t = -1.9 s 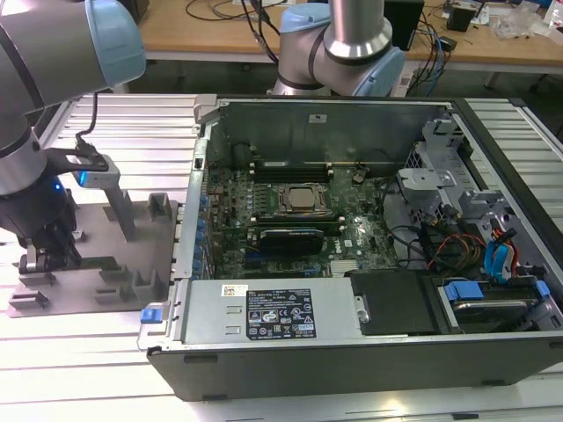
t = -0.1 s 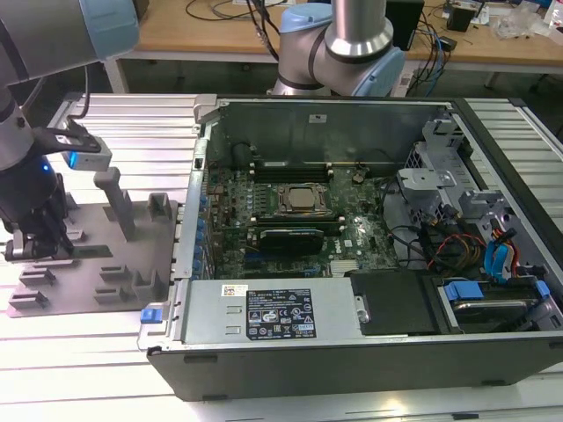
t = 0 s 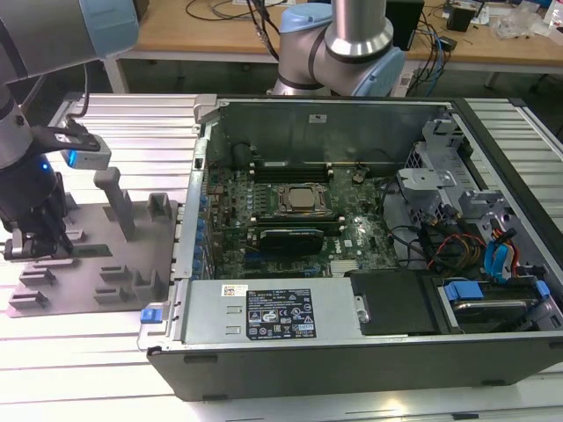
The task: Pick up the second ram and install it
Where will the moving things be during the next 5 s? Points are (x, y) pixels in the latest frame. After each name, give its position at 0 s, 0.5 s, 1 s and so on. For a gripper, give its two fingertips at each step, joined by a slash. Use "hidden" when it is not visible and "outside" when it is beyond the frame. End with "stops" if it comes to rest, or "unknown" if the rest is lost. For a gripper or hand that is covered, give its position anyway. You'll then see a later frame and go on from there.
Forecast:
green RAM stick: (57, 253) (55, 249) (52, 246) (48, 241) (44, 236) (41, 232) (37, 227) (33, 221) (28, 214) (22, 207) (16, 199)
gripper: (54, 261)/(54, 262) (51, 257)/(51, 258) (48, 253)/(48, 254) (46, 249)/(46, 250) (42, 243)/(41, 243) (38, 238)/(38, 238) (35, 233)/(35, 234) (32, 227)/(31, 228) (27, 220)/(27, 221) (22, 212)/(22, 213) (16, 203)/(15, 203)

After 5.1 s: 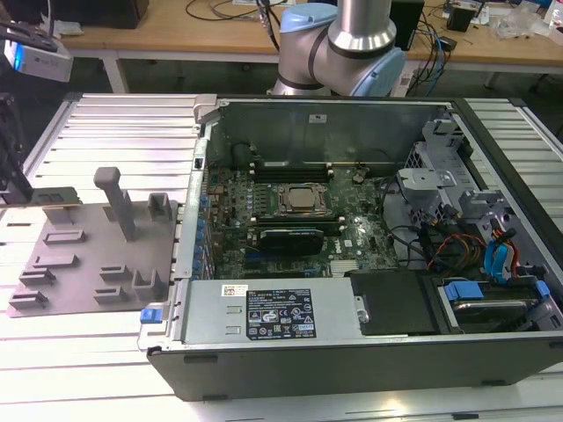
green RAM stick: (15, 198) (11, 193) (6, 186) (1, 179) (0, 172) (0, 164) (0, 154) (0, 152) (6, 152) (37, 150) (68, 149)
gripper: (15, 201)/(14, 202) (12, 197)/(12, 197) (7, 190)/(7, 191) (3, 182)/(2, 183) outside outside outside outside (8, 151)/(8, 152) (42, 151)/(42, 152) (72, 150)/(72, 151)

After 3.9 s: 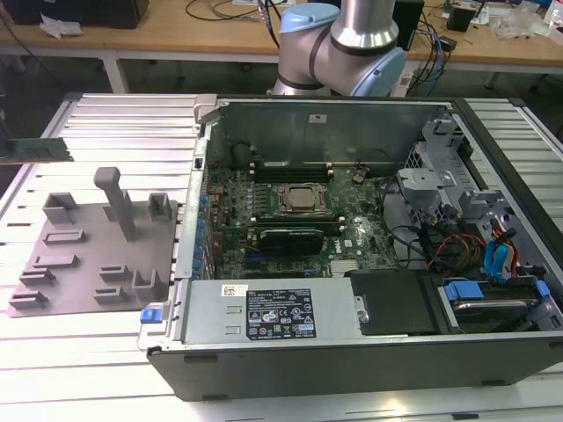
green RAM stick: (0, 152) (31, 150) (62, 149) (93, 147) (124, 146) (155, 144) (179, 142) (202, 139) (226, 136) (242, 137) (256, 138)
gripper: (1, 151)/(1, 152) (34, 151)/(34, 152) (68, 150)/(68, 151) (100, 148)/(100, 149) (137, 145)/(137, 146) (163, 144)/(163, 144) (191, 141)/(191, 142) (209, 139)/(209, 140) (231, 137)/(231, 138) (242, 133)/(242, 133) (254, 134)/(254, 134)

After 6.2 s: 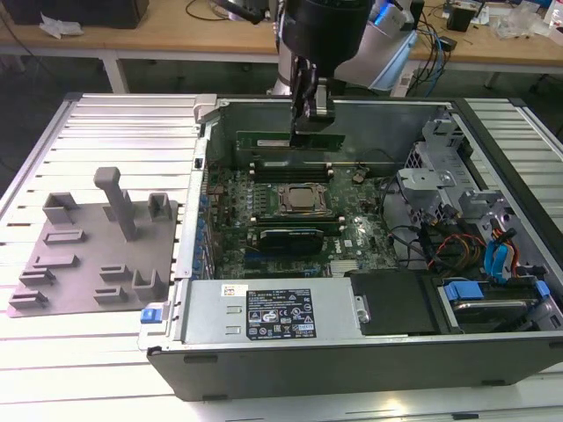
green RAM stick: (290, 142) (295, 145) (300, 149) (305, 153) (307, 156) (308, 156) (308, 159) (308, 167) (307, 174) (306, 181) (306, 189)
gripper: (294, 143)/(294, 144) (303, 146)/(303, 147) (306, 152)/(306, 153) (311, 159)/(311, 159) (312, 159)/(312, 160) (312, 159)/(312, 160) (314, 161)/(314, 162) (314, 171)/(314, 172) (313, 180)/(313, 180) (312, 186)/(312, 186) (310, 197)/(311, 197)

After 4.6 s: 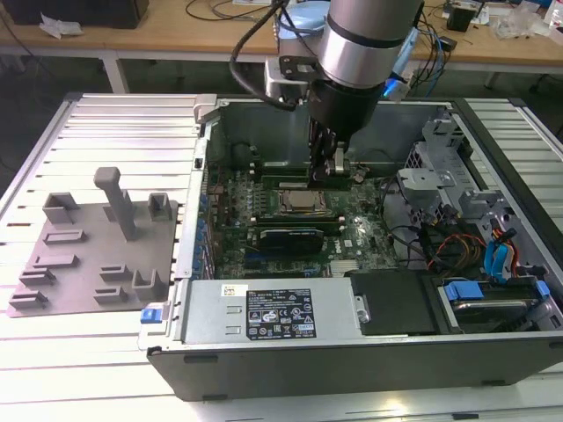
green RAM stick: (306, 183) (306, 190) (305, 198) (305, 201) (304, 204) (304, 207) (303, 210) (301, 213) stops
gripper: (312, 188)/(312, 188) (310, 198)/(310, 199) (309, 203)/(310, 203) (309, 207)/(309, 207) (308, 210)/(308, 210) (308, 214)/(308, 214) (307, 217)/(307, 217) (304, 219)/(305, 220) stops

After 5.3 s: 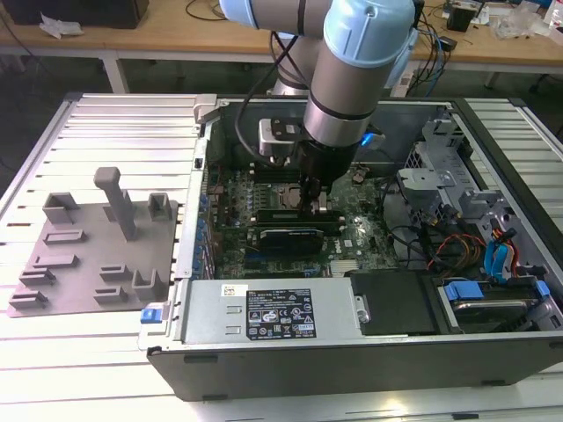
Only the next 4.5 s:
gripper: (301, 222)/(301, 222) (302, 222)/(302, 223) (302, 222)/(302, 223) (302, 223)/(302, 224) (302, 223)/(302, 224) (301, 222)/(302, 226) (302, 214)/(303, 218) (305, 201)/(305, 201) stops

